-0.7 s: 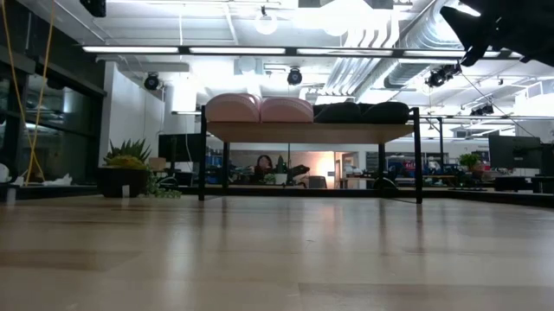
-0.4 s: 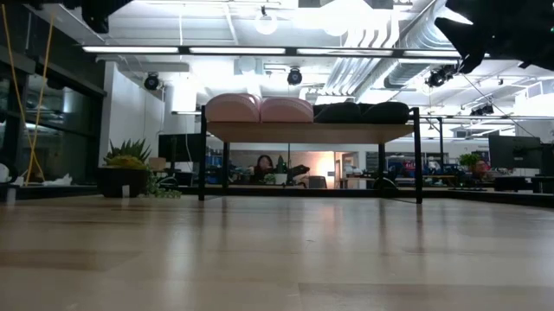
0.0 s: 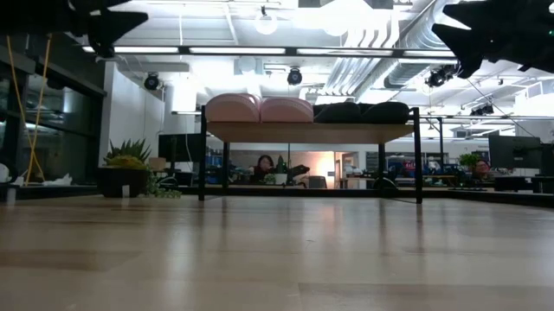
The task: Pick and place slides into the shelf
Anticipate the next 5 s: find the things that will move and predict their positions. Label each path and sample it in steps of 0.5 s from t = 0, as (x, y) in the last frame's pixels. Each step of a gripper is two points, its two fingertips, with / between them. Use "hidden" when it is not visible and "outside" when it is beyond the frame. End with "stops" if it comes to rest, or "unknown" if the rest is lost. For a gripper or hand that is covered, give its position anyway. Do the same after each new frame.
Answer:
robot's left gripper: (145, 12)/outside (151, 38)/(143, 23) (153, 50)/(145, 36) (153, 59)/(146, 46) (154, 75)/(147, 63) (154, 82)/(149, 72) (154, 92)/(149, 85) stops
robot's right gripper: (441, 11)/(431, 27) (438, 18)/(429, 34) (435, 28)/(426, 43) (433, 33)/(425, 48) (431, 44)/(422, 58) (429, 78)/(421, 90) stops

